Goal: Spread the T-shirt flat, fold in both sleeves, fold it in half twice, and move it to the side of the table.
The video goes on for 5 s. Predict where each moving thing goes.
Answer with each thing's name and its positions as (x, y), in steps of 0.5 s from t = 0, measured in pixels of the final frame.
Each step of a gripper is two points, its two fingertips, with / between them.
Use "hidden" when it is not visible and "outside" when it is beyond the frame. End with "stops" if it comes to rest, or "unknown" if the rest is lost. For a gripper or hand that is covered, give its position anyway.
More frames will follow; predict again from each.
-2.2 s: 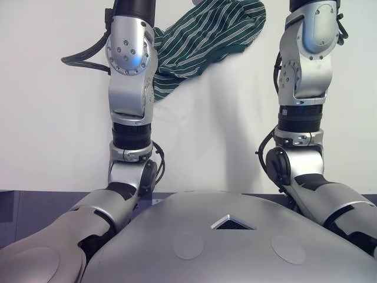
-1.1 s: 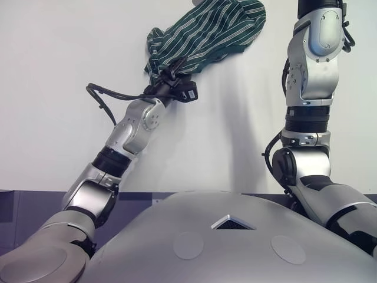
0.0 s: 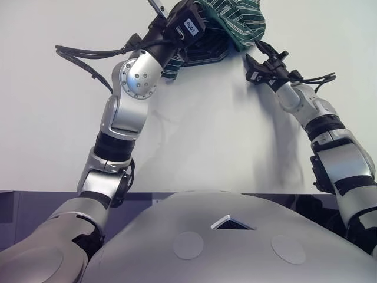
green striped T-shirt: (209, 29) (208, 27) (207, 24) (206, 23) (207, 28) (214, 52) (220, 76) (220, 83) (211, 89) (197, 93) (192, 96)
left gripper: (193, 0)/(197, 0) outside outside outside (197, 1)/(199, 4) (195, 51)/(196, 55) (188, 84)/(187, 87) (176, 40)/(176, 43) (162, 34)/(162, 37) (147, 53)/(148, 57) (170, 49)/(171, 54)
right gripper: (246, 54)/(255, 40) outside outside outside (216, 12)/(216, 8) (236, 47)/(236, 44) (251, 66)/(251, 63) (237, 25)/(237, 21) (244, 8)/(248, 3) (267, 7)/(278, 1) (224, 28)/(231, 22)

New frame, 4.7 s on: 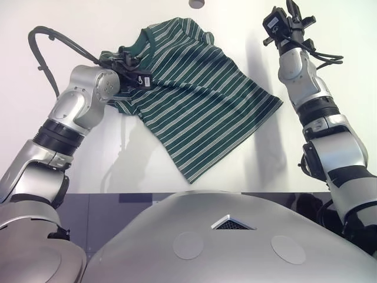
green striped T-shirt: (192, 94) (192, 97) (245, 67) (223, 68) (213, 73) (205, 78) (207, 80) (209, 82) (210, 87) (207, 92) (209, 88)
left gripper: (141, 61)/(142, 65) (190, 41)/(190, 46) (211, 31)/(212, 47) (175, 25)/(178, 38) (167, 49)/(168, 58) (161, 69)/(161, 74) (164, 73)/(164, 78) (167, 77)/(166, 81) (166, 70)/(166, 77) (160, 58)/(163, 71) (172, 46)/(176, 57)
right gripper: (276, 7)/(289, 0) (190, 42)/(192, 37) (279, 5)/(285, 0) outside outside (239, 27)/(241, 23) (244, 36)/(246, 32) (249, 45)/(250, 41) outside outside (241, 40)/(249, 16)

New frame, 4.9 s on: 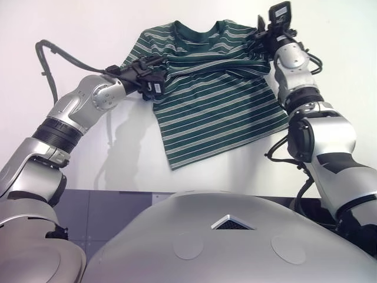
green striped T-shirt: (209, 88) (210, 88) (229, 73) (236, 73) (236, 97) (242, 103) (243, 103) (244, 102) (242, 102) (237, 102) (219, 105)
left gripper: (167, 58)/(168, 71) (191, 0)/(206, 0) (262, 0)/(287, 0) (216, 71)/(228, 83) (205, 139)/(206, 153) (216, 89)/(221, 105) (226, 76)/(232, 93) (231, 70)/(238, 87) (215, 92)/(220, 101) (196, 97)/(197, 110) (178, 99)/(177, 110)
right gripper: (249, 42)/(259, 16) (206, 28)/(206, 18) (268, 12)/(275, 5) (255, 74)/(259, 58) (276, 141)/(277, 126) outside (279, 53)/(281, 44) outside outside (260, 140)/(260, 129) (244, 73)/(250, 58)

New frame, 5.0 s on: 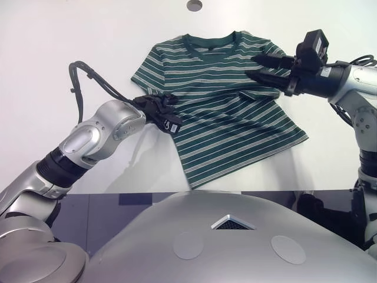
green striped T-shirt: (219, 105) (220, 105) (218, 107) (216, 110) (223, 87) (215, 100) (215, 100) (215, 100) (216, 101) (216, 101) (218, 103)
left gripper: (178, 99)/(177, 110) (197, 89)/(206, 108) (198, 125)/(200, 142) (199, 162)/(195, 176) (188, 116)/(187, 129) (193, 120)/(191, 139) (137, 77)/(150, 75) (133, 64)/(146, 59) (136, 58)/(140, 57) (143, 53)/(145, 52) (172, 54)/(175, 54)
right gripper: (244, 73)/(250, 58) (253, 50)/(263, 39) (246, 57)/(254, 46) (239, 64)/(246, 53) (243, 21)/(253, 9) outside (286, 0)/(308, 0) (279, 0)/(302, 0) (273, 0)/(296, 0) (269, 0)/(292, 0) (270, 0)/(293, 0)

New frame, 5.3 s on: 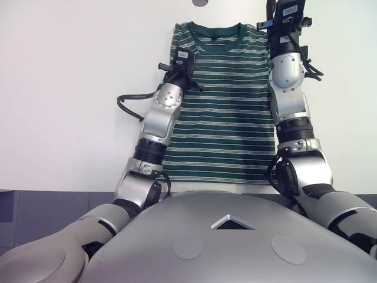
left gripper: (190, 54)/(193, 55) (194, 8)/(210, 9) (175, 0)/(190, 0) (176, 0)/(190, 0) (176, 0)/(190, 0) (174, 0)/(188, 0) (172, 0)/(186, 0) (169, 0)/(183, 0) stops
right gripper: (270, 0)/(293, 0) (291, 30)/(310, 33) (288, 70)/(300, 75) (283, 58)/(291, 63) (282, 52)/(289, 58) (284, 29)/(299, 35) (262, 7)/(286, 8) (290, 44)/(302, 45) (278, 78)/(285, 74) (265, 41)/(269, 40) (253, 49)/(257, 47)

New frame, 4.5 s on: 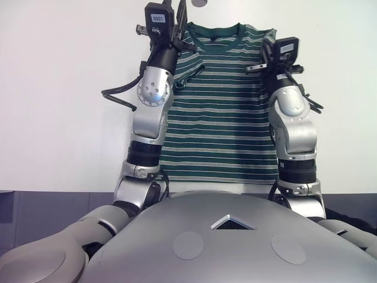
green striped T-shirt: (219, 104) (217, 105) (216, 106) (214, 107) (214, 107) (253, 108) (249, 107) (249, 107) (255, 108) (259, 104) (239, 85)
left gripper: (169, 0)/(183, 0) (169, 0)/(183, 0) (168, 0)/(182, 0) (168, 0)/(182, 0) (168, 0)/(182, 0) (166, 0)/(179, 0) (166, 0)/(180, 0) (168, 2)/(181, 2) (184, 5)/(197, 7) (216, 24)/(226, 27) (213, 42)/(216, 45)
right gripper: (265, 41)/(269, 40) (253, 49)/(257, 47) (241, 58)/(245, 55) (230, 66)/(233, 63) (237, 60)/(240, 57) (309, 81)/(313, 80) (266, 70)/(270, 67) (269, 48)/(284, 38) (285, 47)/(296, 40) (320, 11)/(336, 5) (348, 0)/(368, 0)

